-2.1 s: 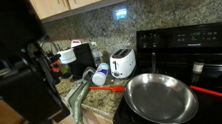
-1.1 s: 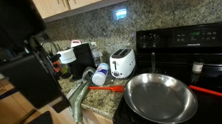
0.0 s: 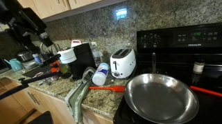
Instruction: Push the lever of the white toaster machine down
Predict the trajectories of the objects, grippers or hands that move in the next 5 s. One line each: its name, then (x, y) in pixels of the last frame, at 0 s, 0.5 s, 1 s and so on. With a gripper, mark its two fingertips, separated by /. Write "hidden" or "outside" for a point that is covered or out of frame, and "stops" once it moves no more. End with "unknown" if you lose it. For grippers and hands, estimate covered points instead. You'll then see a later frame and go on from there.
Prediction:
gripper: (51, 45)/(39, 52) (54, 40)/(42, 48) (56, 41)/(43, 45) (62, 33)/(48, 35) (64, 31)/(50, 34) (72, 31)/(59, 34) (85, 40)/(73, 42) (94, 39)/(83, 42) (93, 40)/(82, 42) (93, 40)/(82, 41) (102, 37)/(92, 38)

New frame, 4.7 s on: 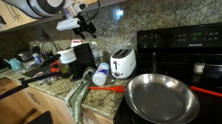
white toaster's lever: (114, 62) (114, 62) (114, 62) (114, 62) (114, 62) (114, 62) (114, 62) (114, 62) (114, 63) (115, 65) (115, 68)
gripper: (96, 37)/(85, 39) (109, 38)/(99, 39) (117, 40)/(108, 40) (121, 46)/(113, 46) (118, 50)/(115, 50) (116, 55)/(116, 55) (116, 57)/(116, 57) (114, 58)/(114, 58) (114, 59)/(114, 59) (114, 65)/(114, 65) (115, 67)/(115, 66)

